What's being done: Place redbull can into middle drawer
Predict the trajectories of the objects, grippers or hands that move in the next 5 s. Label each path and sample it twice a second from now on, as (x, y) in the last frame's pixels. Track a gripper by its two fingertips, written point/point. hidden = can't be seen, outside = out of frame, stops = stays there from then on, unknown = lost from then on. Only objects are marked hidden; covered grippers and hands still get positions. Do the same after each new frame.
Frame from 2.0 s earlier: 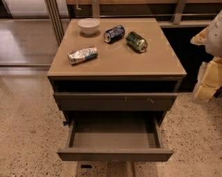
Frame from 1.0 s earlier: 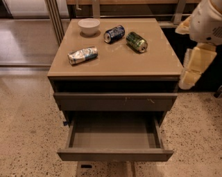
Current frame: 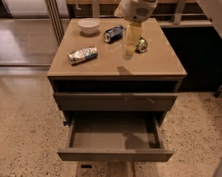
robot gripper with yellow fingers: (127, 58)/(115, 15) (106, 60)/(95, 19) (93, 63)/(83, 22) (93, 64)/(85, 24) (98, 65)/(95, 27) (101, 63)/(101, 27) (100, 56)/(101, 23) (98, 52)/(99, 21) (90, 54)/(92, 24) (82, 57)/(85, 28) (79, 58)/(82, 32)

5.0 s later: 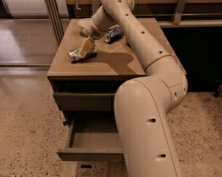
silver and blue redbull can: (83, 54) (84, 49) stops
robot gripper with yellow fingers: (79, 58)/(82, 32) (80, 52)/(81, 40) (79, 48)/(80, 41) (79, 47)/(80, 42) (79, 46)/(80, 42) (80, 50)/(81, 40) (81, 54)/(83, 39) (81, 57)/(83, 32) (80, 57)/(82, 36) (80, 57)/(82, 39) (80, 54)/(82, 43)

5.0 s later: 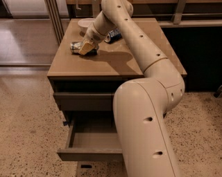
silver and blue redbull can: (85, 48) (86, 47) (89, 45) (92, 28) (83, 14) (84, 20) (85, 26) (99, 53) (105, 85) (110, 93) (115, 101)
robot gripper with yellow fingers: (80, 54)/(82, 43) (81, 54)/(83, 42) (85, 52)/(87, 39) (86, 34)/(88, 21) (73, 19)/(78, 7) (73, 26)/(79, 13) (74, 32)/(80, 19) (88, 57)/(95, 45) (95, 87)/(103, 78) (101, 95)/(108, 86) (106, 103)/(113, 94)

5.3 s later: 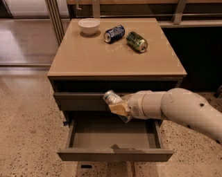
silver and blue redbull can: (118, 106) (121, 115) (123, 119) (125, 124) (126, 125) (127, 127) (130, 129) (129, 130) stops
robot gripper with yellow fingers: (110, 108)/(117, 100) (113, 116)/(120, 109) (115, 119)/(122, 112) (117, 124)/(124, 118) (118, 125)/(125, 120) (120, 126)/(127, 122) (123, 127)/(129, 124) (122, 128)/(128, 126) stops

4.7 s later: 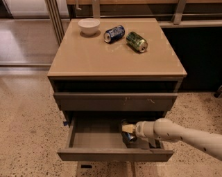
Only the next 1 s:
silver and blue redbull can: (129, 131) (129, 132) (124, 137)
robot gripper with yellow fingers: (122, 128)/(128, 127) (122, 128)/(130, 127) (116, 128)/(133, 129)

